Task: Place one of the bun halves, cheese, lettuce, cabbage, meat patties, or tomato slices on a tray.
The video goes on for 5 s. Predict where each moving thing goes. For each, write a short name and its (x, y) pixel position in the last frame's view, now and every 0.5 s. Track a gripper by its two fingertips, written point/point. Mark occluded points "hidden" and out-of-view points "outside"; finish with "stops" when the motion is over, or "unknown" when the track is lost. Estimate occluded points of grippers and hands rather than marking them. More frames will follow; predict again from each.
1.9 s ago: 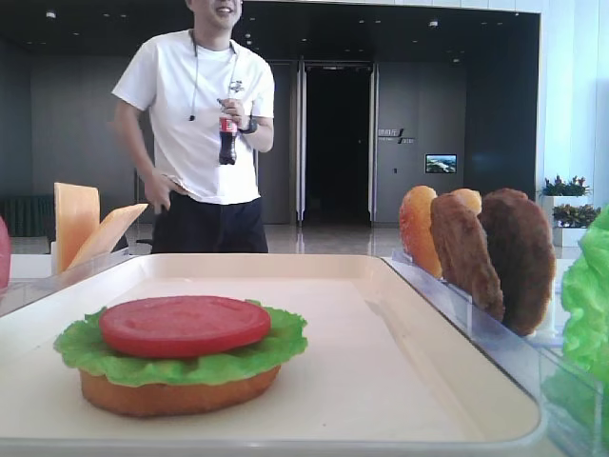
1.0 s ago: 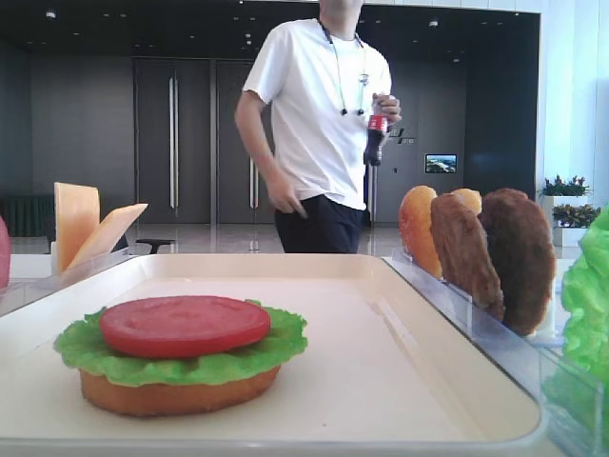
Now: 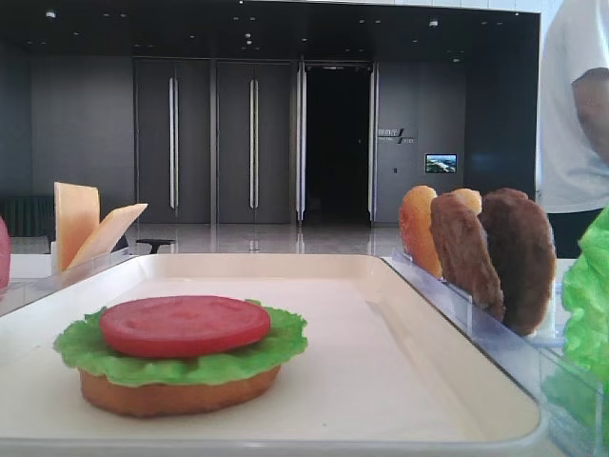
robot's right gripper: outside outside outside outside outside outside (506, 47)/(592, 59) (400, 88)/(486, 96) (358, 146)/(441, 147) (388, 174)/(469, 171) (379, 173)/(460, 173)

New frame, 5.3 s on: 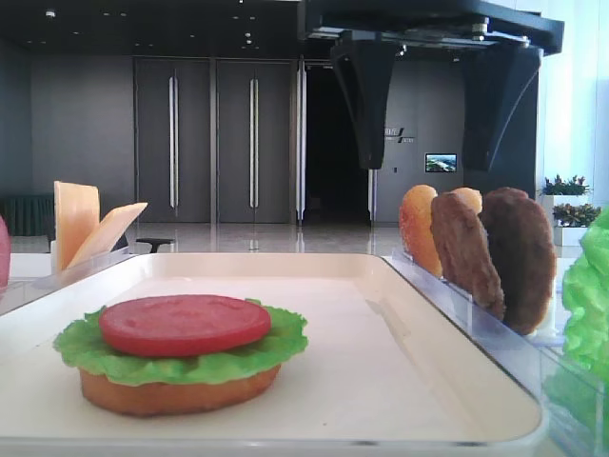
brown meat patty: (466, 259) (466, 259) (466, 259) (466, 259) (466, 259) (467, 260) (469, 262) (472, 256) (446, 215) (421, 144) (430, 96)
robot's right gripper: (378, 175)/(460, 176) (403, 205)/(489, 203) (402, 203)/(487, 204) (381, 200)/(466, 206) (387, 235)/(462, 238) (413, 247)/(469, 246) (430, 247)/(460, 246) (433, 247)/(463, 246) (426, 200)/(452, 199) (393, 114)/(415, 115) (412, 75)/(433, 76)

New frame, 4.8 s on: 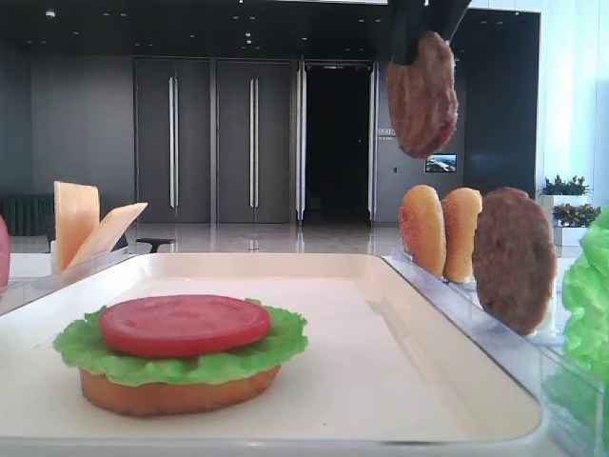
brown meat patty: (422, 95) (446, 99) (461, 101) (506, 103) (510, 44) (590, 5) hidden hidden hidden (570, 51) (434, 59)
robot's right gripper: (400, 73)/(422, 74) (425, 77)/(446, 78) (433, 78)/(453, 79) (491, 84)/(510, 84) (495, 26)/(515, 27) outside outside outside outside outside outside/(407, 19)

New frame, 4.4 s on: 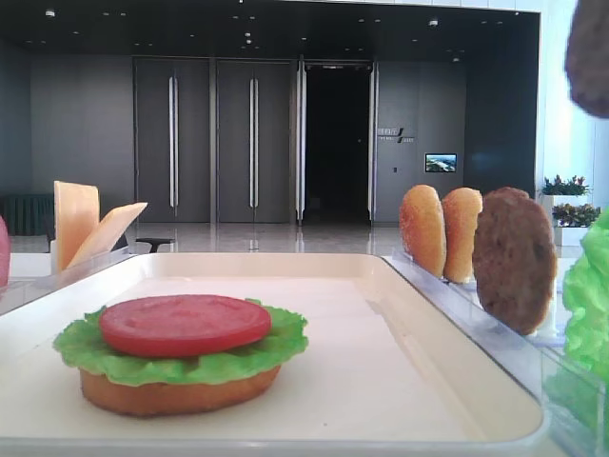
brown meat patty: (598, 49) (461, 57) (325, 65) (258, 77) (238, 92) (206, 115) (184, 135) (164, 153) (157, 174) (160, 197) (162, 213)
robot's right gripper: outside outside/(444, 17) (293, 14)/(313, 42) (278, 40)/(297, 66) (240, 48)/(261, 77) (214, 83)/(233, 111) (216, 87)/(236, 114) (163, 87)/(187, 118) (172, 121)/(196, 150) (169, 155)/(192, 184) (168, 170)/(189, 198)

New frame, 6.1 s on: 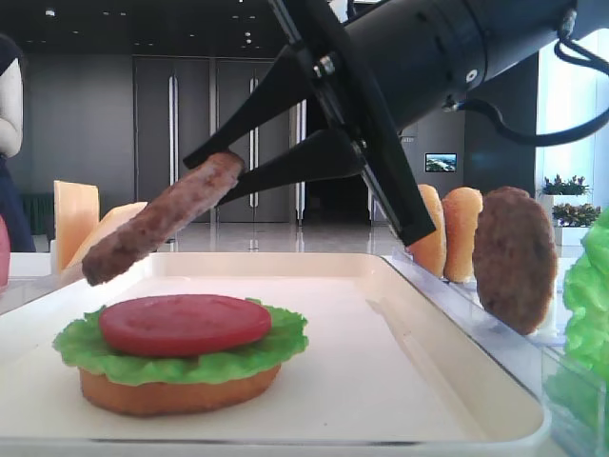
brown meat patty: (164, 218) (165, 235) (166, 253) (172, 262) (179, 269) (185, 283) (191, 299) (194, 309) stops
robot's right gripper: (180, 174)/(198, 203) (179, 211)/(197, 239) (184, 211)/(202, 239) (192, 221)/(210, 247) (191, 220)/(213, 251) (179, 208)/(232, 279) (194, 222)/(262, 300) (206, 230)/(277, 303) (276, 171)/(347, 222) (476, 128)/(539, 124) outside

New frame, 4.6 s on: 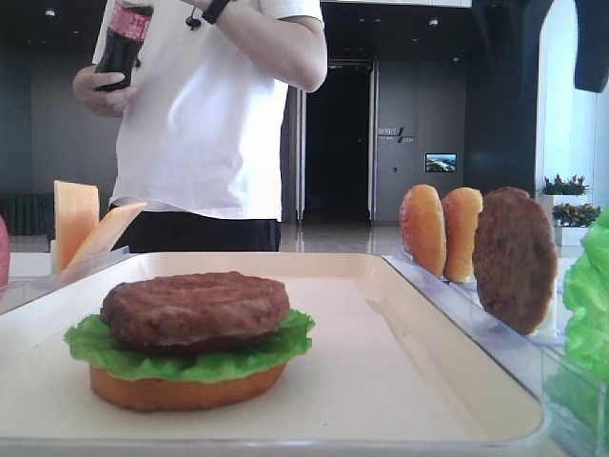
robot's right gripper: (516, 108)/(578, 99) outside outside outside outside stops

